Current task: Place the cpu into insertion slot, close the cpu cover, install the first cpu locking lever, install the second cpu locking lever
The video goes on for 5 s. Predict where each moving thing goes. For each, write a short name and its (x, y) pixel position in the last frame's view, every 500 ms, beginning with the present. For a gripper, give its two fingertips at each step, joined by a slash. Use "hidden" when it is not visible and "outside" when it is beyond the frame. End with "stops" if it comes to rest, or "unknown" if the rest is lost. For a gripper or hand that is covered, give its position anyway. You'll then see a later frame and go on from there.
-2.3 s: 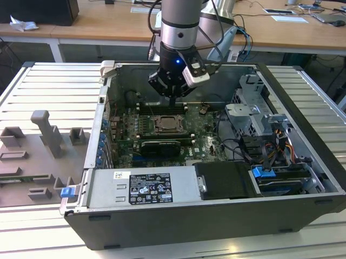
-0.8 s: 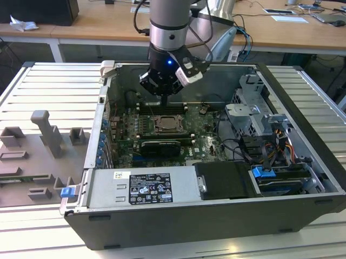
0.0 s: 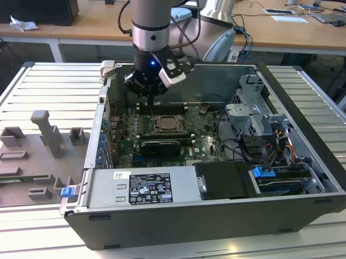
first metal CPU locking lever: (151, 110) (151, 110) (151, 110) (151, 110) (151, 110) (151, 110) (151, 110) (152, 110) (156, 110) (163, 111) (165, 111)
gripper: (150, 107)/(150, 107) (144, 107)/(144, 107) (143, 107)/(143, 107) (143, 105)/(143, 105) (144, 105)/(144, 105) (149, 105)/(149, 105) (151, 106)/(151, 106) (142, 106)/(142, 106) (154, 104)/(153, 104) (165, 103)/(165, 103) (167, 105)/(166, 105)

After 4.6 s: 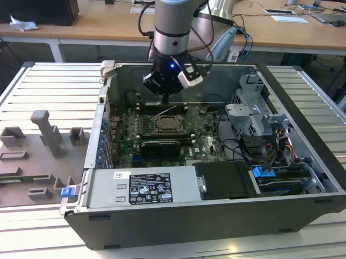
gripper: (165, 103)/(165, 103) (167, 106)/(166, 106) (167, 107)/(166, 107) (166, 108)/(166, 108) (168, 108)/(167, 108) (170, 109)/(169, 109) (171, 110)/(171, 110) (172, 112)/(172, 112) stops

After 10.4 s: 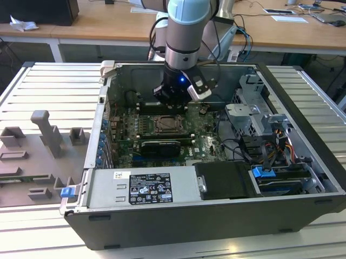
gripper: (174, 114)/(173, 114) (174, 115)/(174, 115) (174, 116)/(174, 116) (174, 113)/(174, 113) (174, 112)/(174, 112) (174, 117)/(174, 117) (175, 121)/(175, 121) (175, 126)/(174, 126) (165, 127)/(165, 127) (162, 131)/(162, 131) (161, 131)/(161, 131)

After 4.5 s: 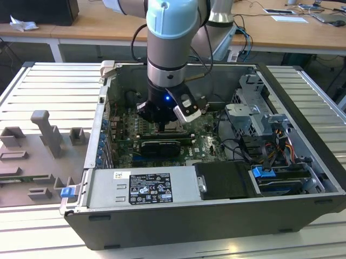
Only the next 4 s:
gripper: (162, 131)/(162, 131) (161, 131)/(161, 131) (159, 131)/(159, 131) (156, 132)/(156, 132) (156, 133)/(155, 133) (155, 133)/(155, 133) (154, 132)/(154, 132) (154, 133)/(154, 133) (154, 130)/(153, 130)

